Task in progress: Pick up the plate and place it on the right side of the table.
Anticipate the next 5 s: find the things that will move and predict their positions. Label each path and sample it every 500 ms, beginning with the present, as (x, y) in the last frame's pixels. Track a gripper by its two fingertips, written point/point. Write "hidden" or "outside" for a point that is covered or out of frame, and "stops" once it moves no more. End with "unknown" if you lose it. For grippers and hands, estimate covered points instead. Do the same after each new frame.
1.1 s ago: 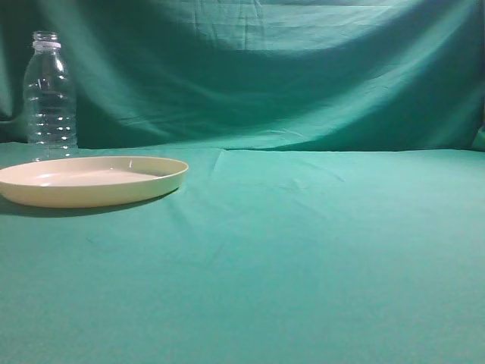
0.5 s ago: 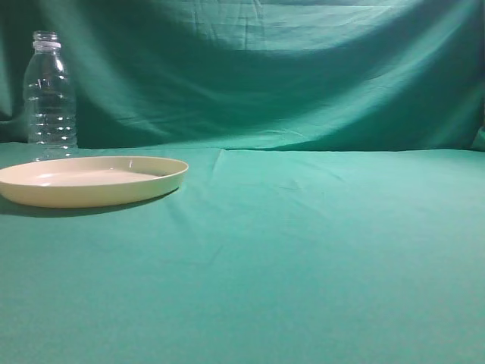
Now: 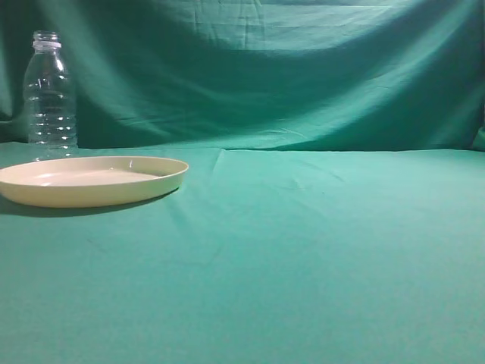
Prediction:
cream round plate: (92, 181) (92, 181) (92, 181) (92, 181) (92, 181) (93, 181) (114, 166) (135, 151) (192, 141) (358, 147) (470, 160)
black robot gripper: outside outside outside outside (213, 123)/(224, 127) (161, 138)/(180, 140) (182, 127)/(198, 126) (204, 115)/(216, 113) (221, 106)/(230, 103) outside outside

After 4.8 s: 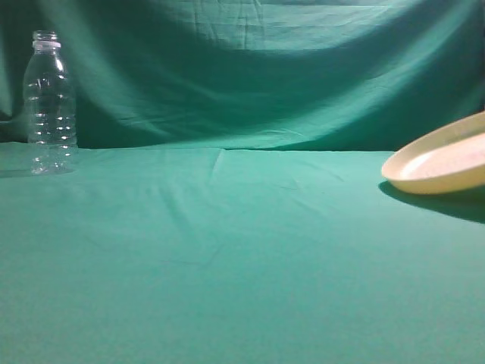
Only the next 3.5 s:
cream round plate: (471, 151) (468, 178) (468, 185) stops

